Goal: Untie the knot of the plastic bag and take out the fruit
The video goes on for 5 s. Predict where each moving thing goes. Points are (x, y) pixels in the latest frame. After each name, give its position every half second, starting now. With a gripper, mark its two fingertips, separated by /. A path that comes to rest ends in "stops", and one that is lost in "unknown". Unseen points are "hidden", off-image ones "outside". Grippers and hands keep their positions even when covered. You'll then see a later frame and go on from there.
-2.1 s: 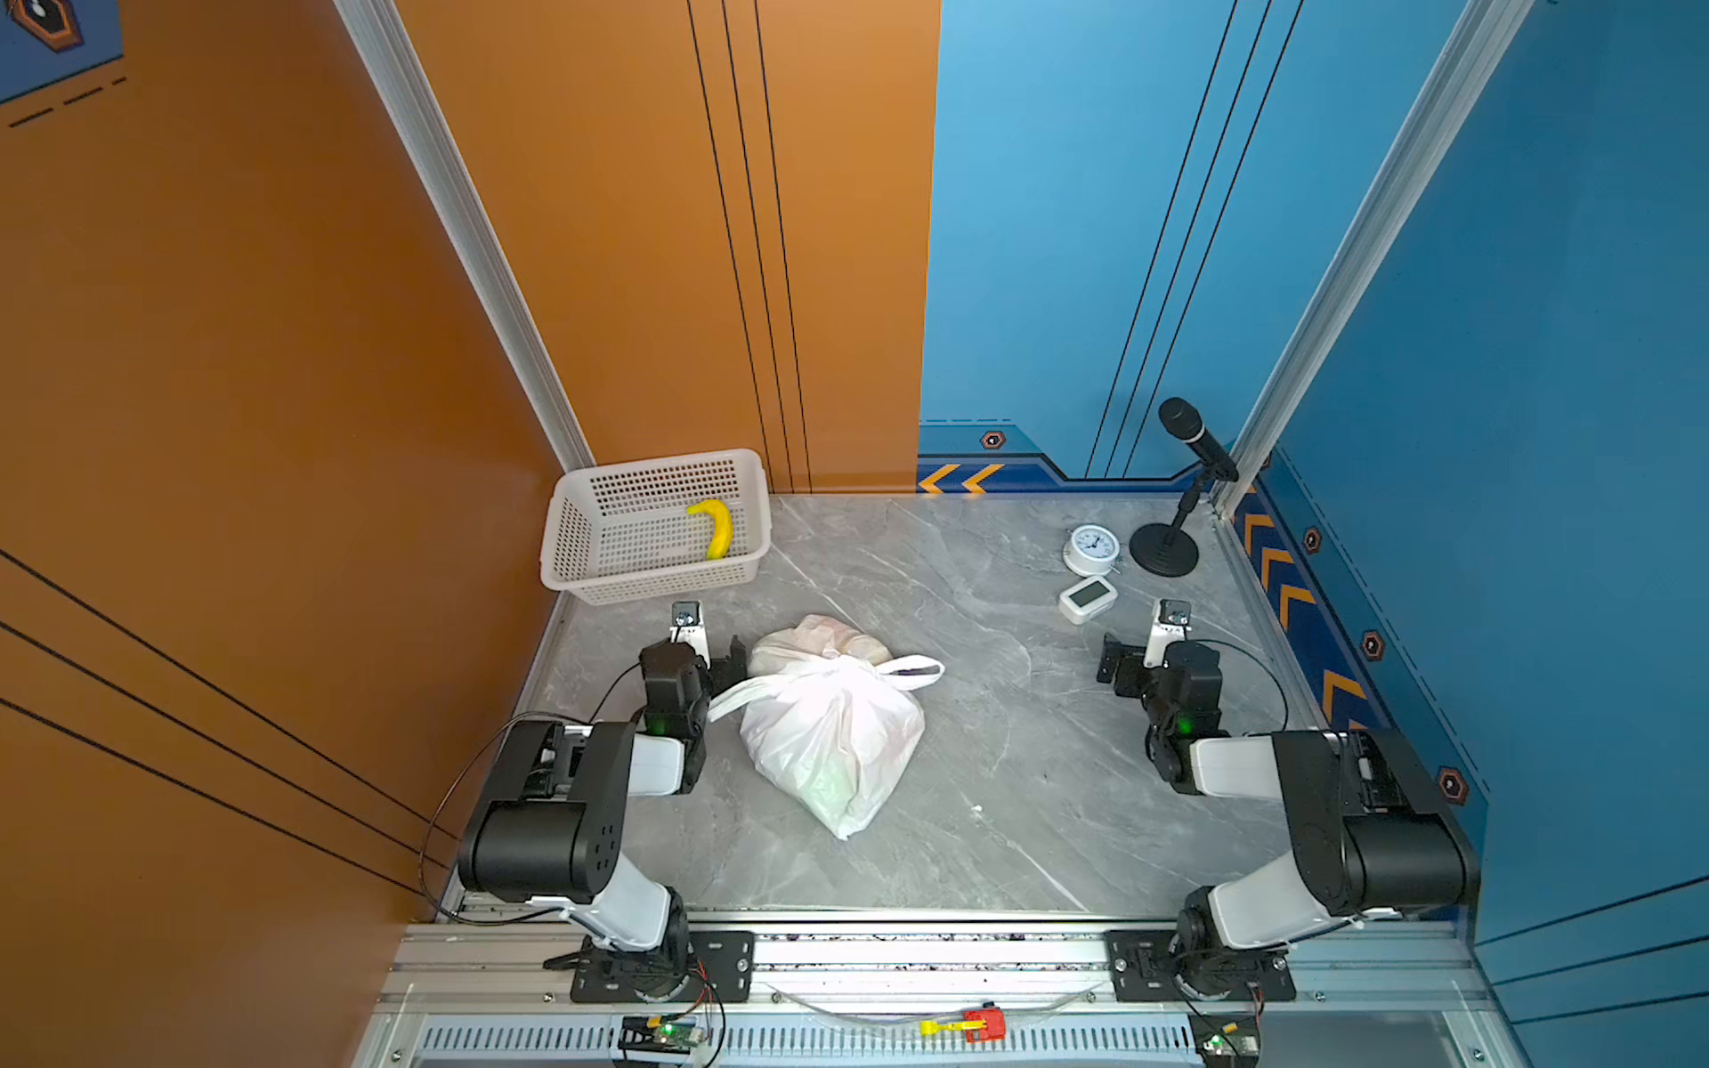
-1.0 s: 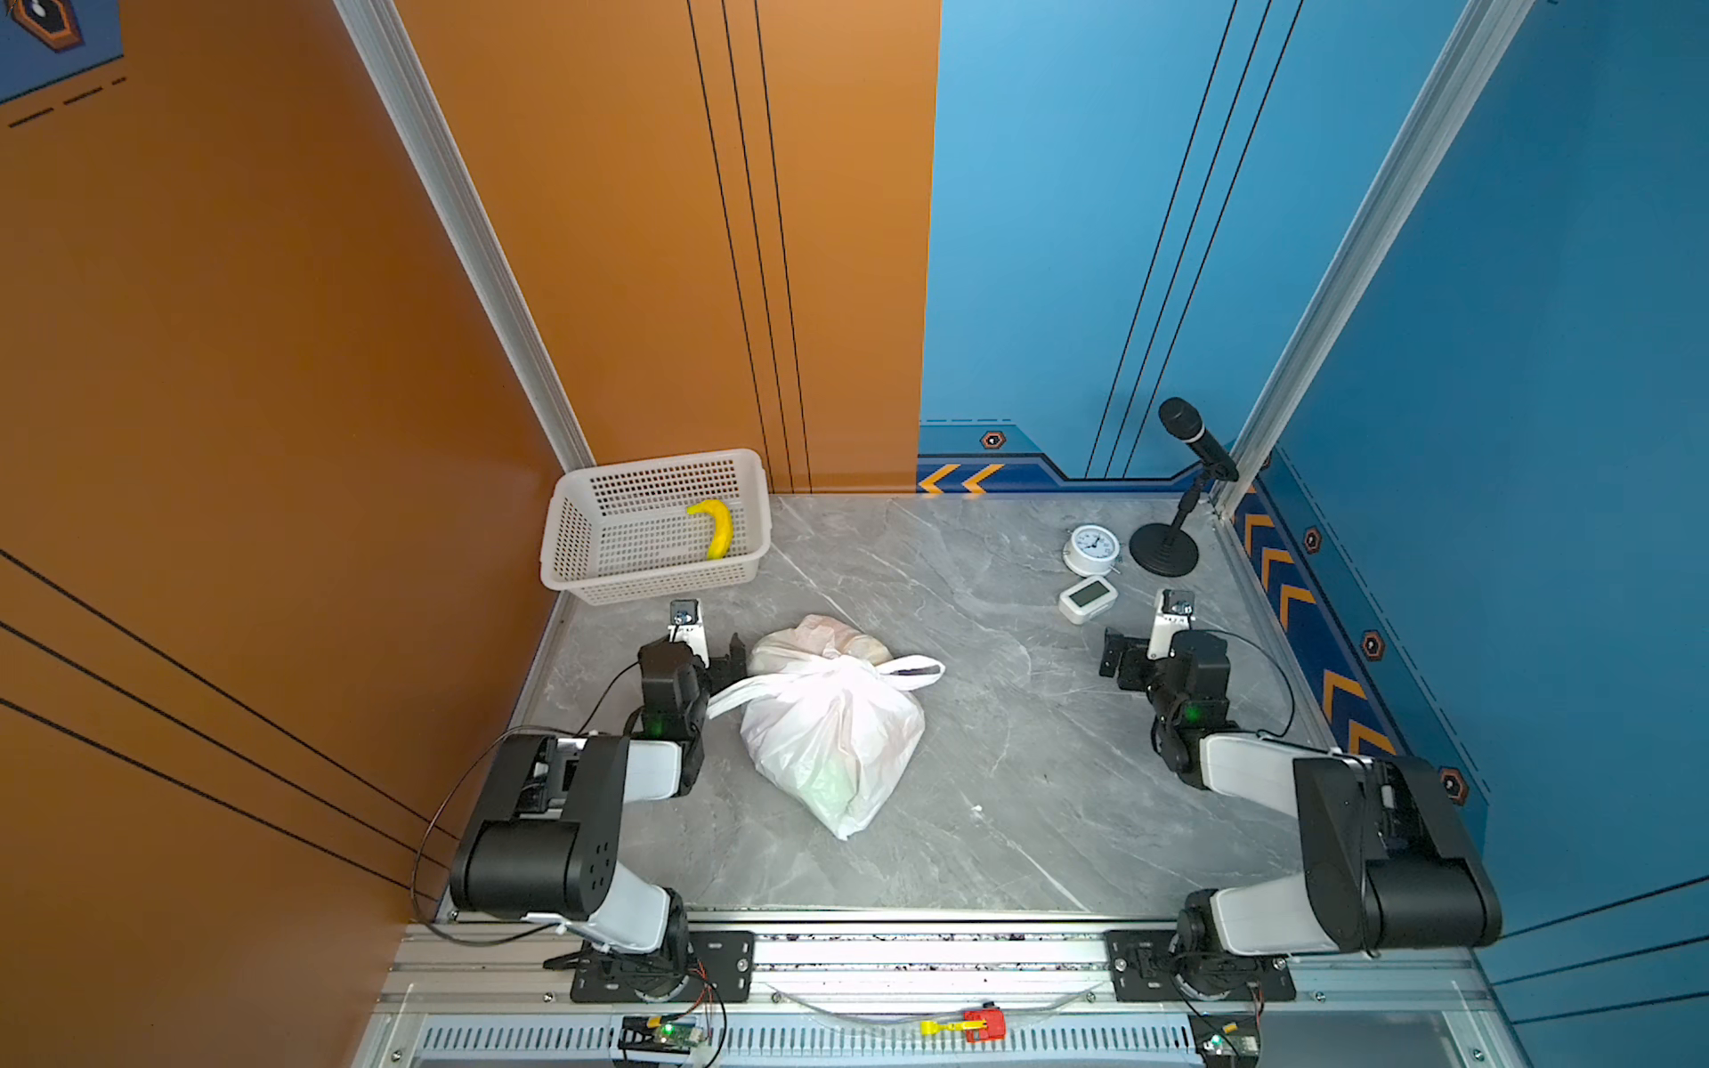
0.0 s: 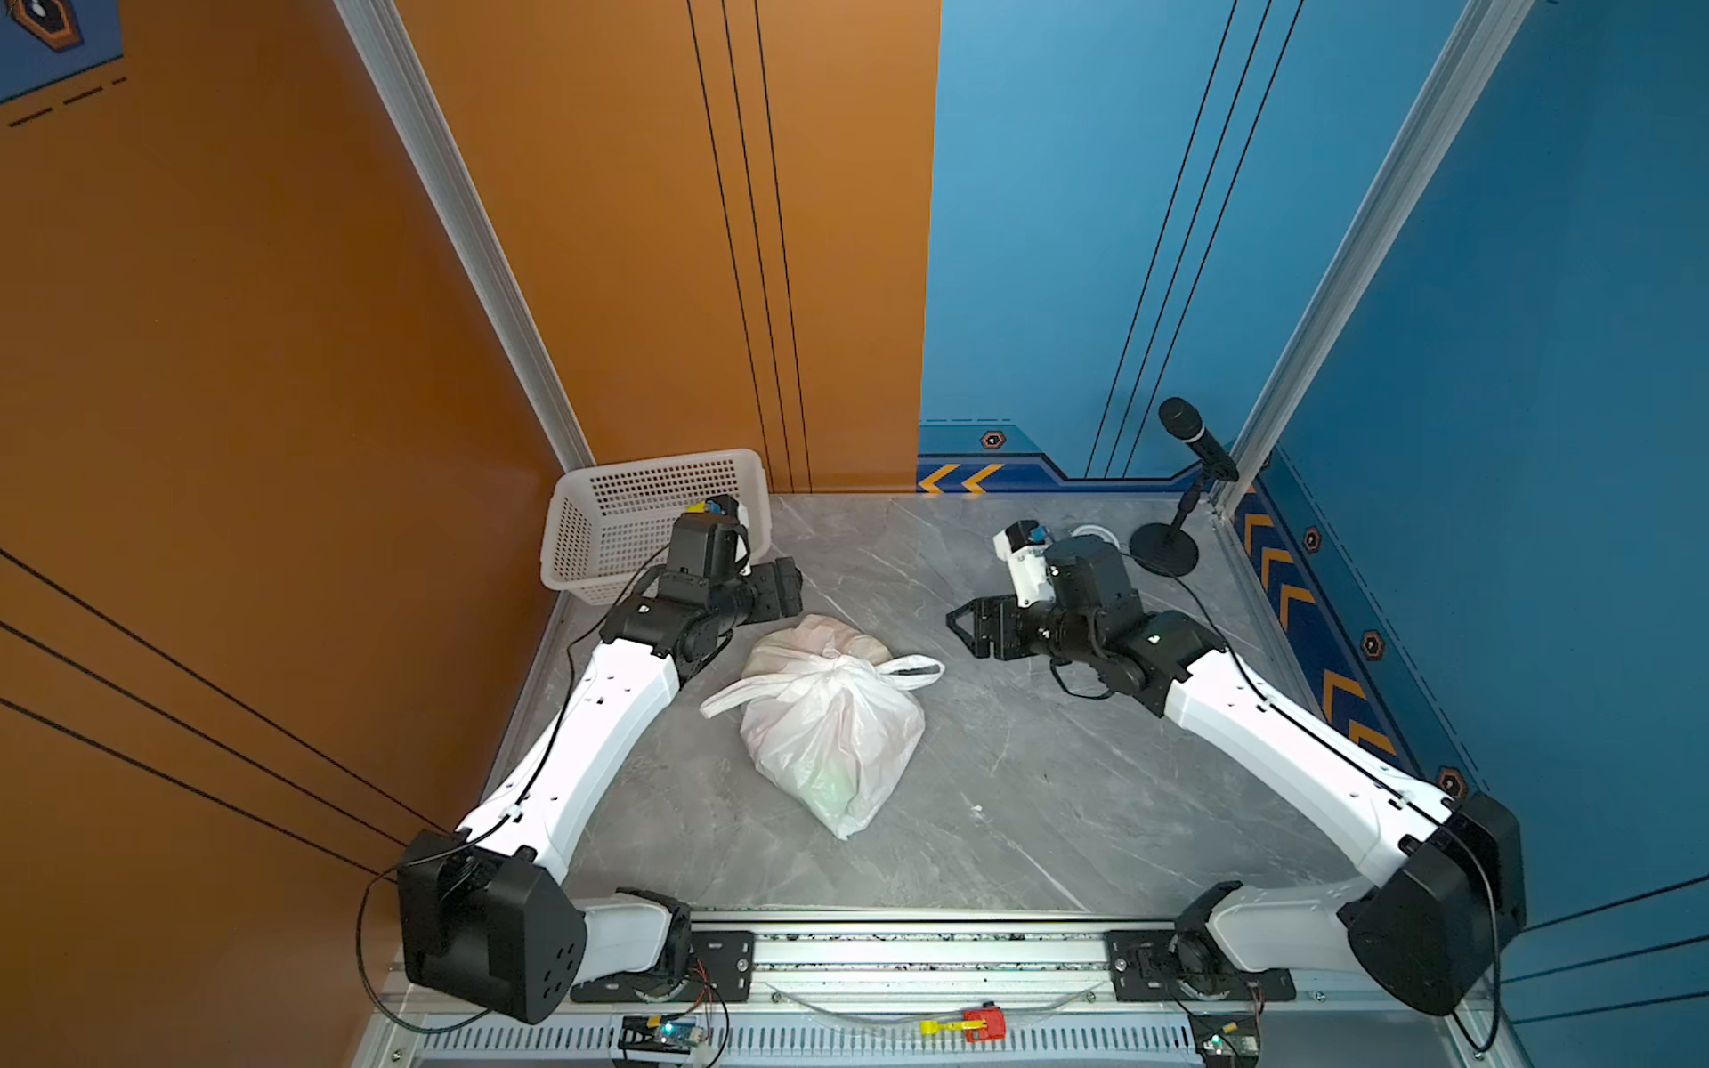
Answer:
robot's left gripper: (740, 587)/(798, 578) (790, 651)/(829, 641) (802, 675)/(831, 667) (809, 675)/(810, 675) (802, 662)/(803, 662) (783, 644)/(784, 644) (756, 624)/(757, 624) (742, 613)/(760, 604) (786, 643)/(818, 626) (812, 653)/(837, 640) (834, 639)/(835, 638)
robot's right gripper: (949, 620)/(994, 614) (852, 689)/(891, 669) (844, 700)/(862, 690) (853, 699)/(857, 696) (869, 702)/(870, 701) (893, 715)/(894, 714) (932, 754)/(936, 750) (908, 714)/(931, 695) (867, 697)/(897, 673) (861, 695)/(873, 685) (863, 692)/(865, 690)

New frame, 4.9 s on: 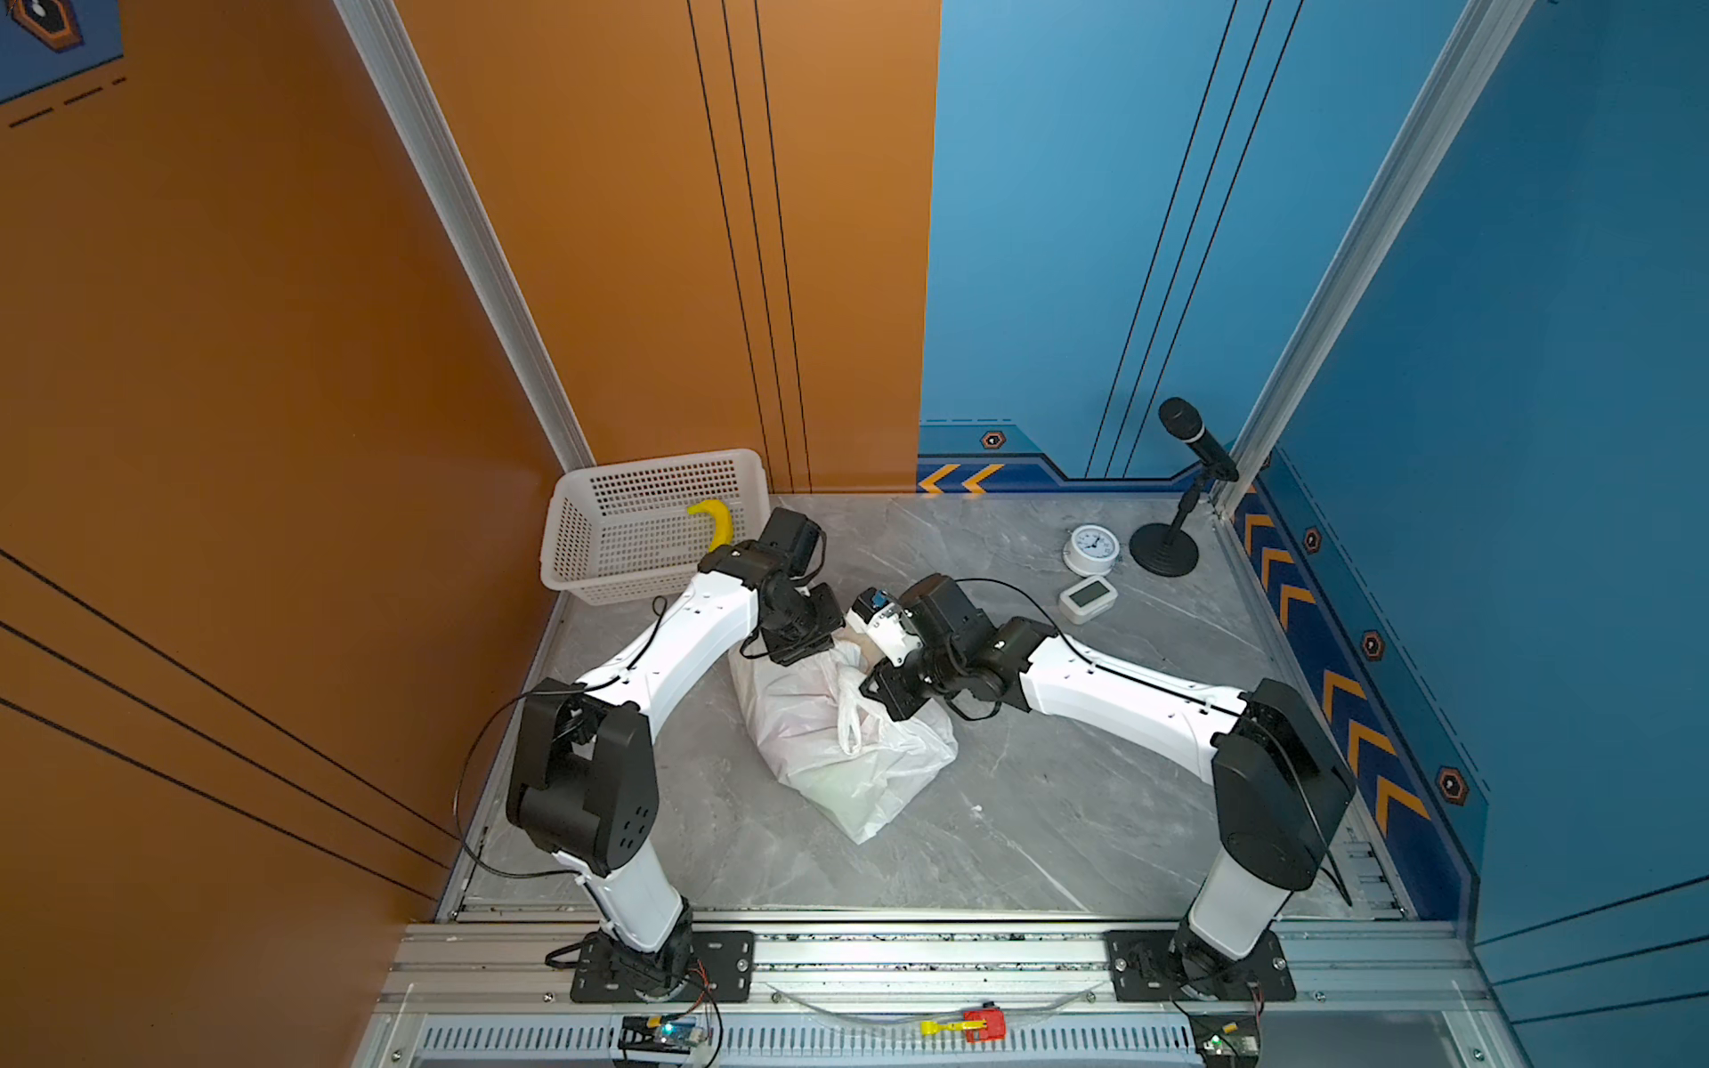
white plastic bag: (841, 724) (841, 716) (841, 696) (844, 689) (850, 693) (858, 701) (860, 704) (854, 693) (856, 680) stops
orange: hidden hidden hidden hidden hidden (894, 694) (893, 692) (861, 679) hidden hidden hidden
robot's left gripper: (832, 645)/(833, 644) (834, 601)/(834, 600) (833, 564)/(833, 563) (819, 553)/(830, 544) (787, 577)/(801, 568) (835, 635)/(850, 632) (850, 657)/(860, 657) (797, 656)/(798, 656) (742, 670)/(743, 670) (709, 691)/(709, 690) (694, 654)/(730, 636)
robot's right gripper: (862, 692)/(866, 689) (866, 709)/(867, 708) (872, 745)/(872, 743) (886, 777)/(890, 758) (867, 690)/(889, 659) (872, 630)/(906, 616) (881, 636)/(885, 634) (908, 613)/(909, 612) (966, 582)/(968, 582) (1013, 559)/(1015, 559) (994, 558)/(1014, 563)

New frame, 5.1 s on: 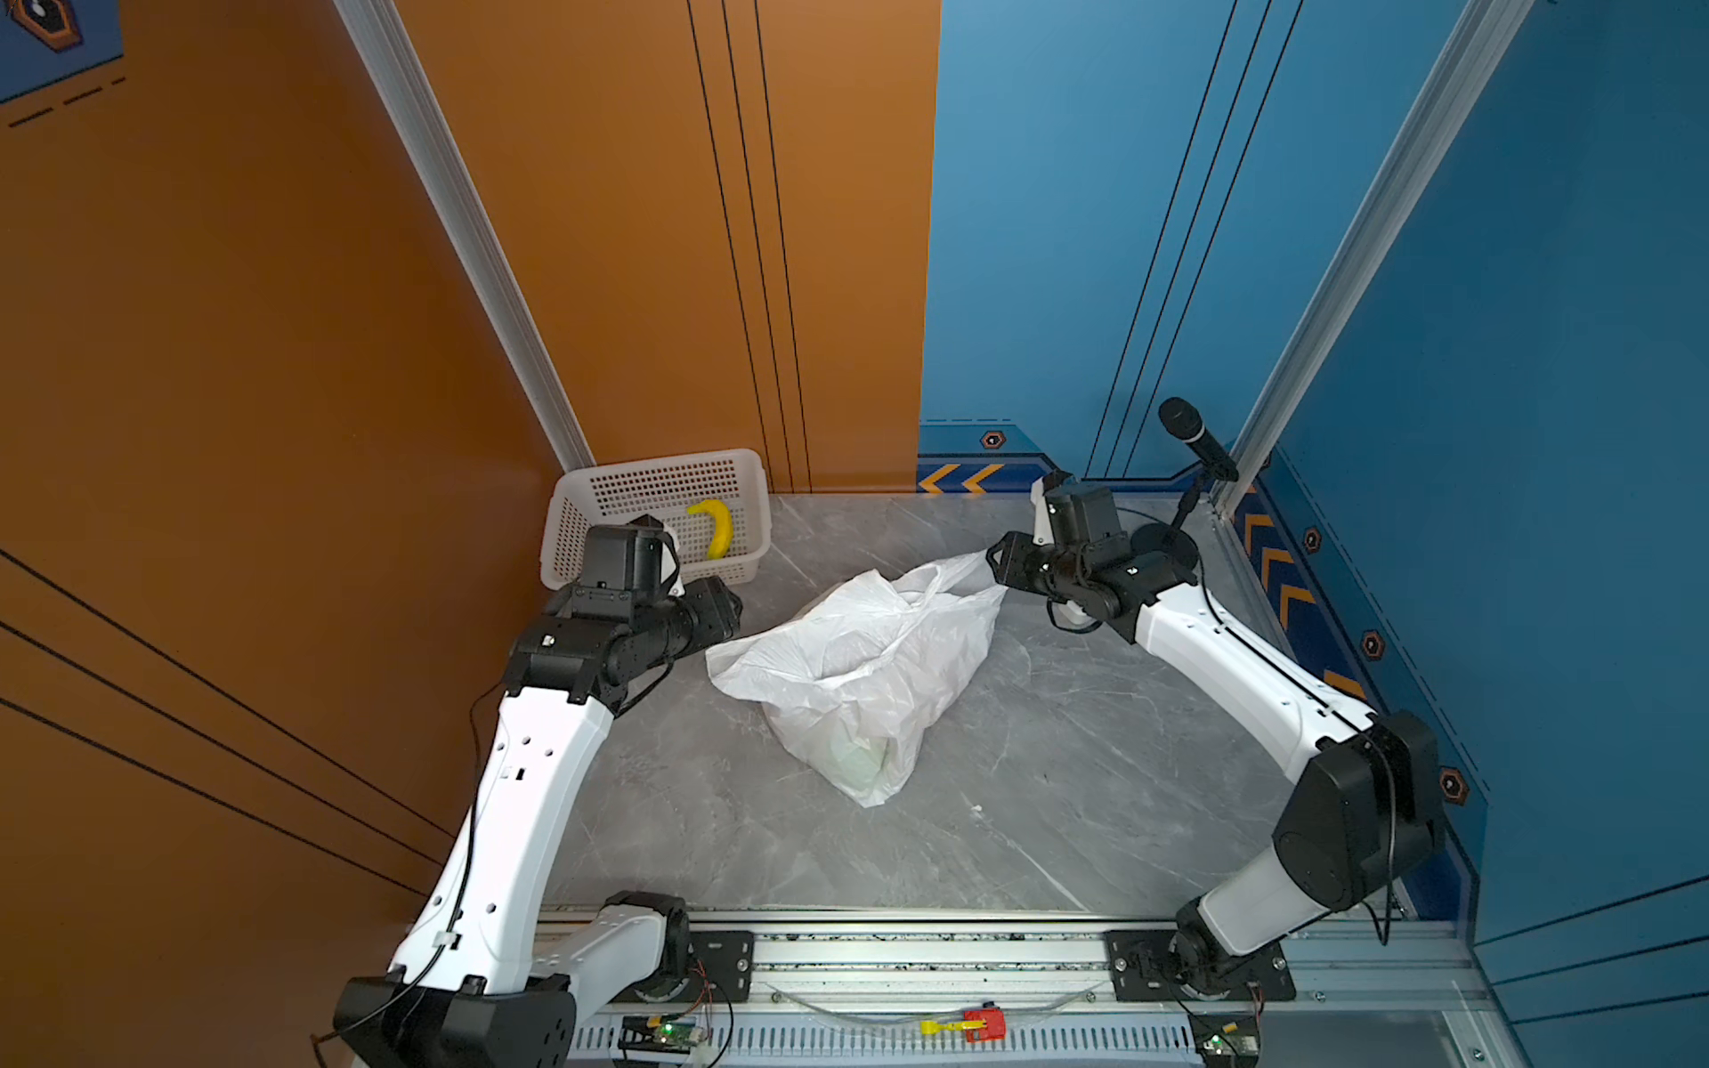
robot's left gripper: (702, 622)/(741, 605) (814, 557)/(859, 558) (868, 581)/(899, 583) (882, 559)/(883, 559) (856, 537)/(857, 536) (824, 520)/(825, 519) (815, 521)/(820, 519) (780, 537)/(813, 523) (843, 608)/(872, 601) (846, 727)/(865, 725) (833, 784)/(852, 786)
robot's right gripper: (989, 554)/(1014, 560) (976, 556)/(1011, 566) (969, 600)/(1010, 618) (921, 621)/(962, 642) (924, 639)/(926, 640) (932, 733)/(933, 733) (971, 804)/(977, 801) (948, 699)/(984, 689) (928, 626)/(964, 628) (896, 672)/(930, 671) (898, 682)/(938, 679)

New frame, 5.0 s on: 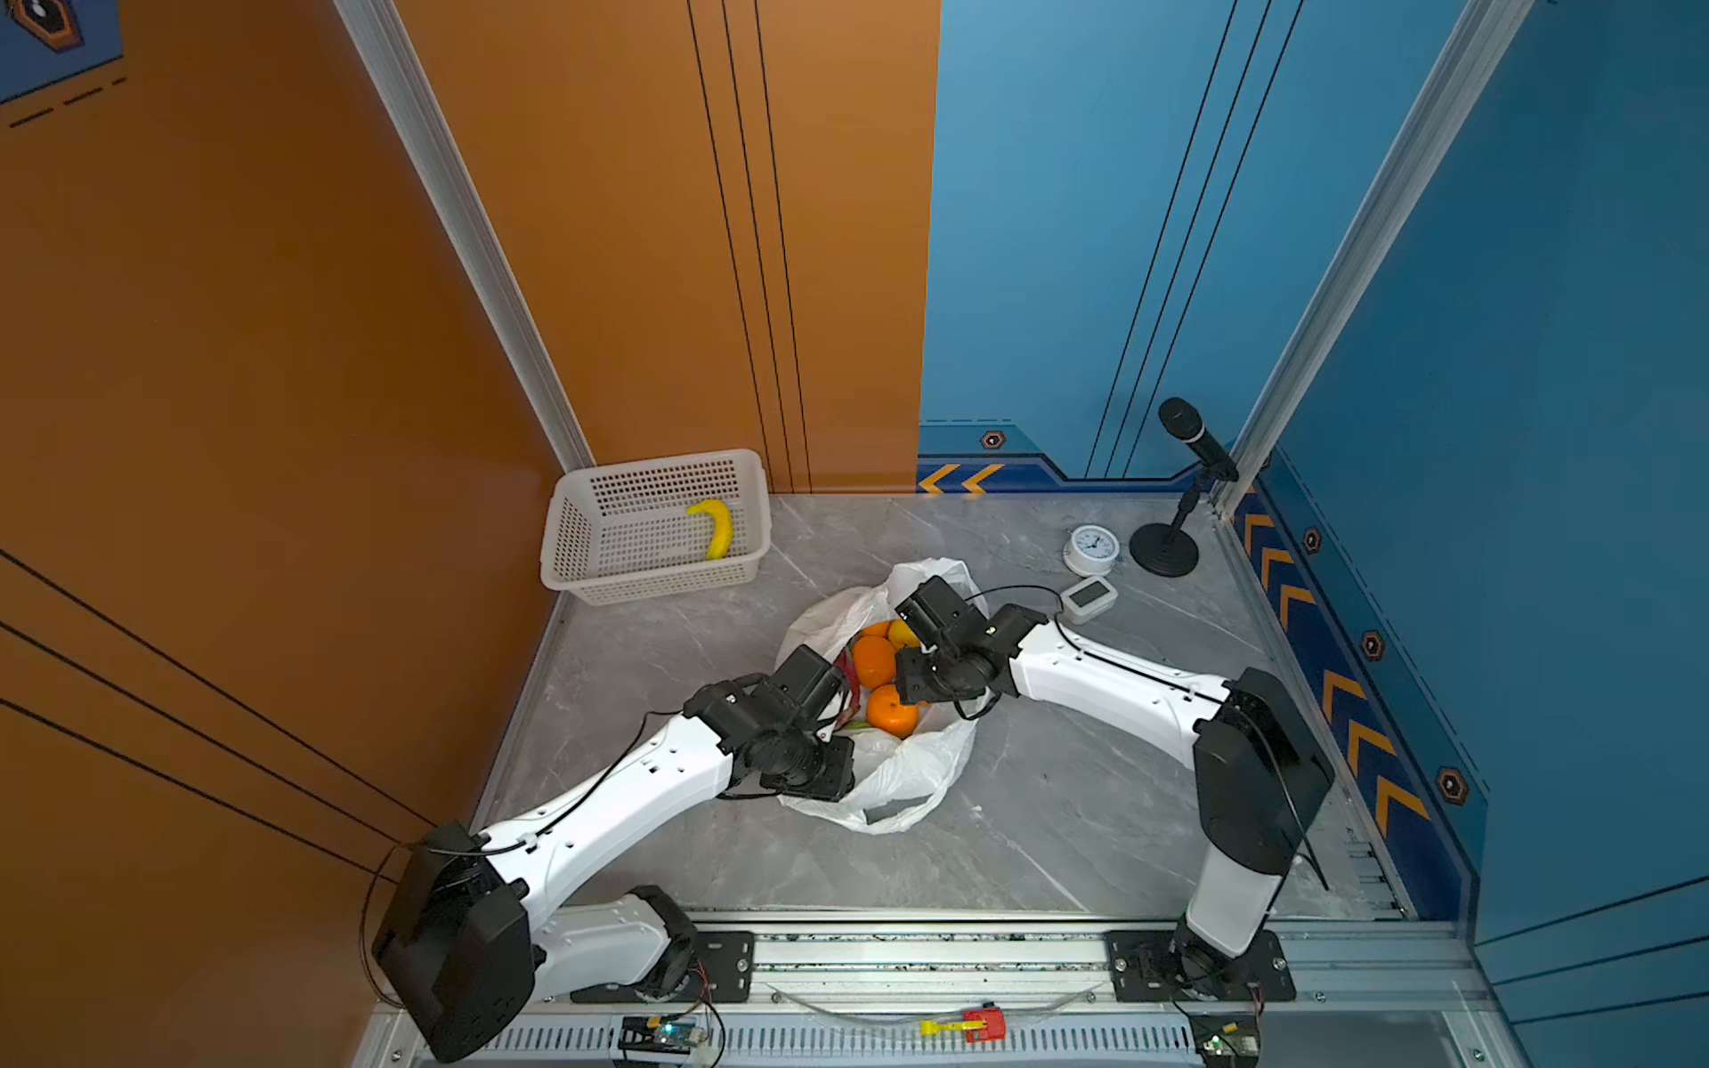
orange: (919, 684) (918, 683) (904, 670) (880, 650) (893, 619) (915, 586) (916, 573) (904, 558) (845, 484) (746, 475) (701, 491)
robot's left gripper: (834, 784)/(852, 786) (825, 770)/(853, 772) (820, 749)/(862, 758) (824, 689)/(870, 701) (817, 623)/(867, 632) (861, 578)/(900, 603) (910, 566)/(933, 594) (912, 550)/(933, 570) (833, 479)/(864, 478) (735, 479)/(763, 464) (696, 493)/(720, 474)
robot's right gripper: (899, 685)/(938, 682) (895, 673)/(946, 672) (893, 667)/(931, 668) (878, 656)/(916, 656) (874, 633)/(911, 638) (917, 562)/(939, 587) (902, 558)/(919, 588) (904, 535)/(922, 573) (936, 461)/(960, 500) (903, 488)/(945, 485) (906, 506)/(952, 495)

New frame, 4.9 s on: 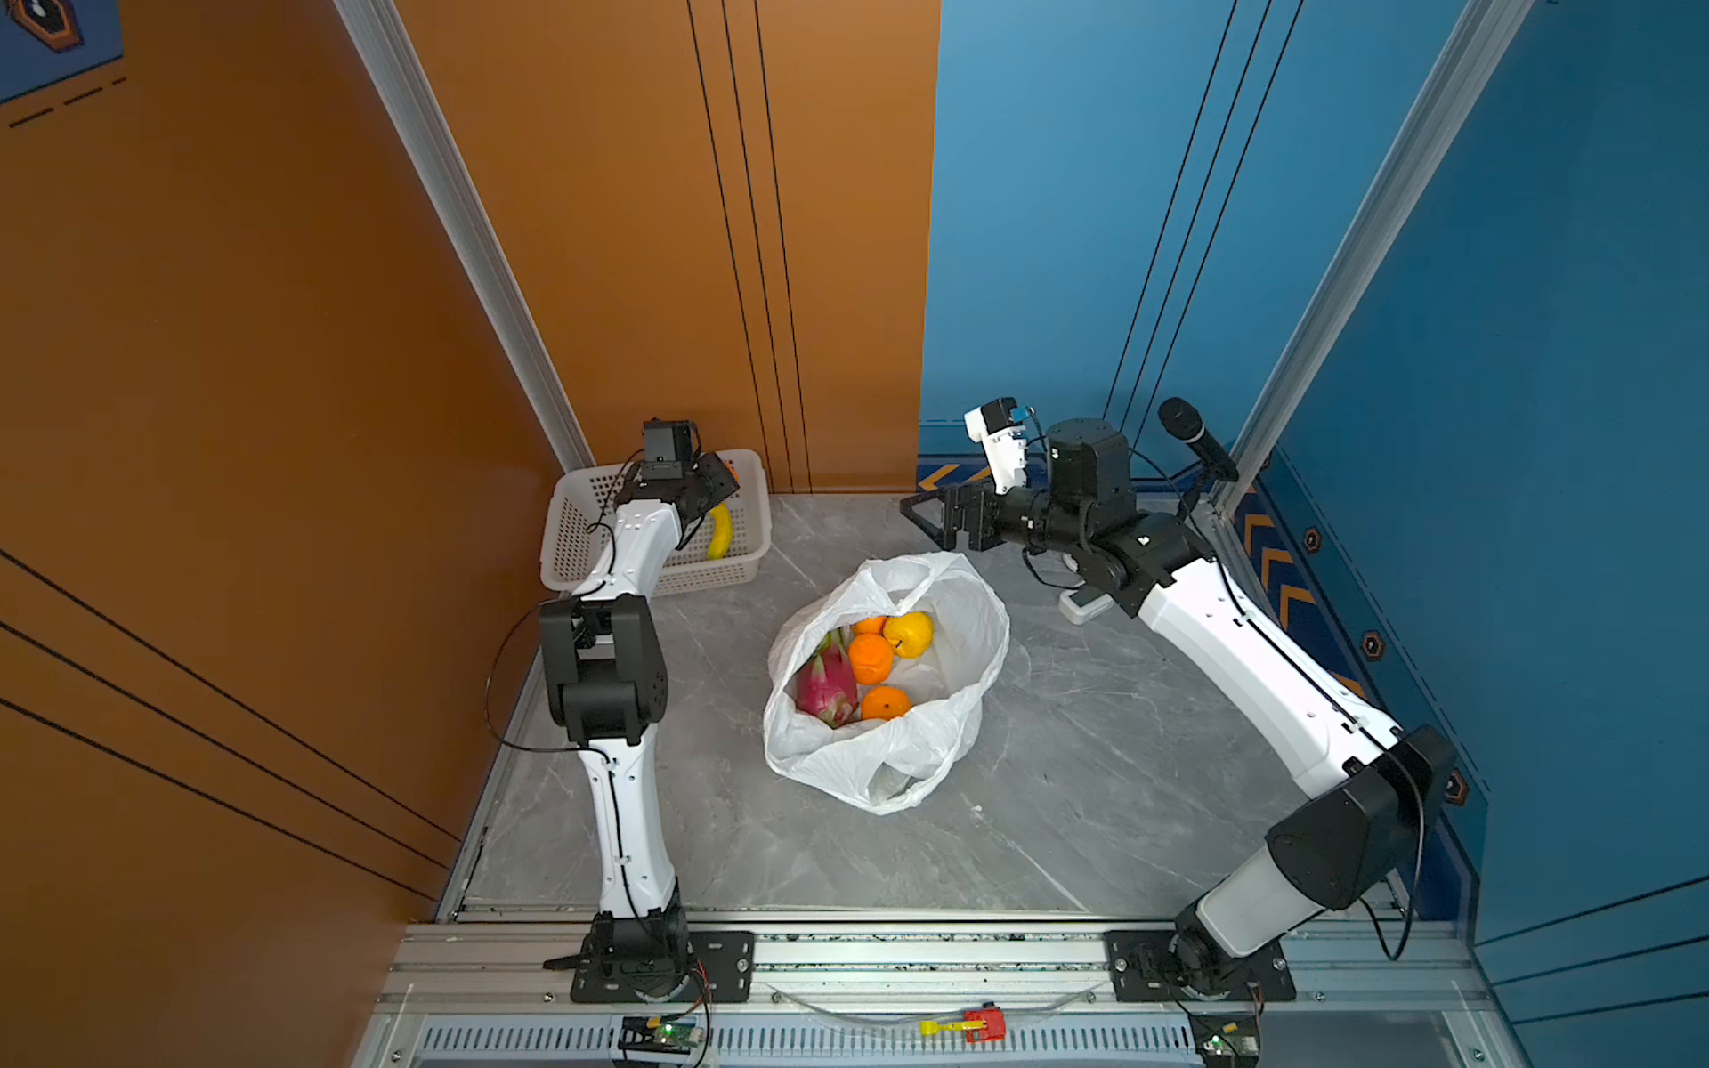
orange: (702, 489) (693, 506) (683, 523) (681, 526) hidden (681, 526) stops
robot's left gripper: (703, 491)/(728, 473) (663, 523)/(681, 500) (669, 538)/(693, 504) (668, 503)/(703, 464) (731, 472)/(782, 446) (783, 566)/(844, 564) (790, 633)/(852, 640) (790, 664)/(842, 669) (789, 669)/(838, 671) stops
robot's right gripper: (904, 506)/(949, 495) (909, 507)/(954, 496) (903, 504)/(946, 490) (904, 509)/(948, 495) (913, 549)/(952, 534) (898, 647)/(937, 630) (880, 704)/(919, 692) (898, 782)/(937, 763) (875, 706)/(916, 696) (867, 694)/(913, 686) (860, 706)/(897, 699)

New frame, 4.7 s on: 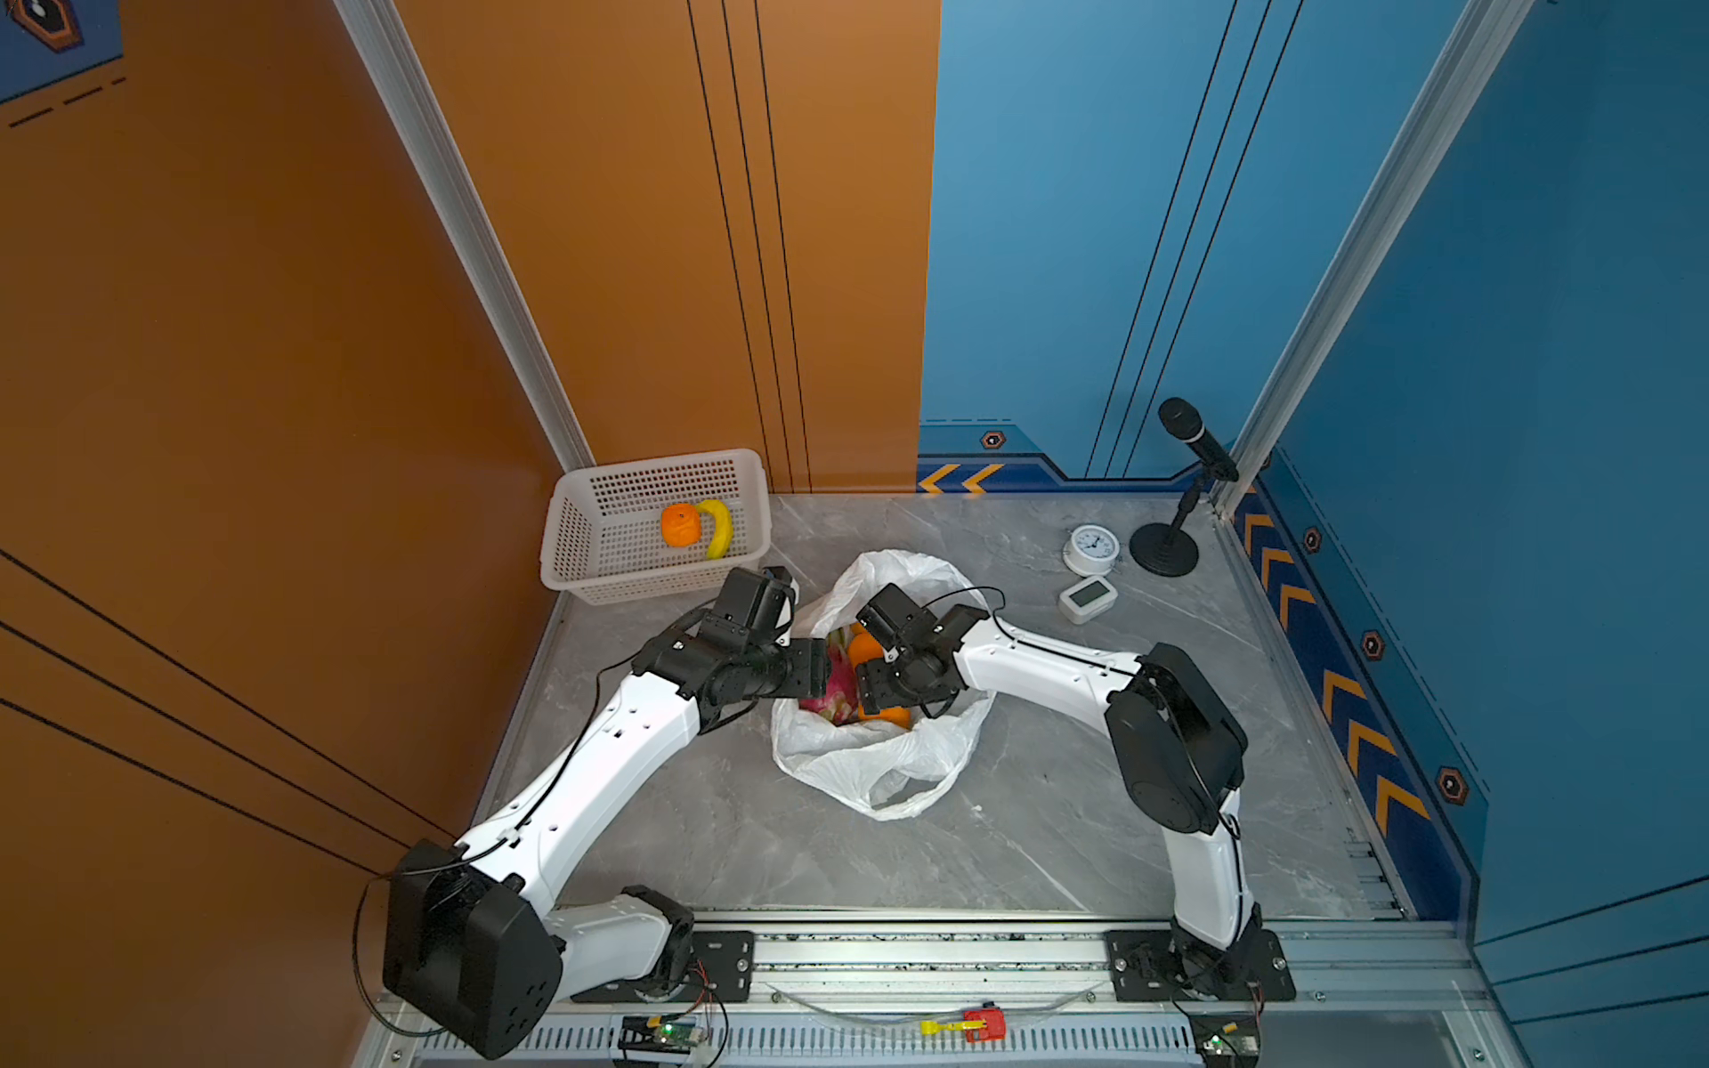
orange: (887, 705) (880, 700) (874, 695) (879, 692) (872, 667) (892, 604) (896, 548) (884, 522) (871, 523) (836, 515) (753, 502)
robot's left gripper: (782, 668)/(829, 667) (779, 676)/(825, 674) (779, 671)/(825, 670) (774, 666)/(821, 663) (774, 644)/(822, 642) (776, 608)/(825, 609) (812, 539)/(853, 519) (842, 526)/(870, 497) (855, 518)/(869, 499) (829, 511)/(842, 496) (715, 498)/(729, 480)
robot's right gripper: (864, 699)/(912, 690) (863, 703)/(892, 698) (863, 684)/(889, 679) (871, 676)/(894, 673) (869, 650)/(889, 648) (899, 589)/(916, 593) (917, 523)/(928, 534) (899, 502)/(907, 514) (887, 504)/(894, 516) (881, 493)/(901, 519) (890, 494)/(927, 509)

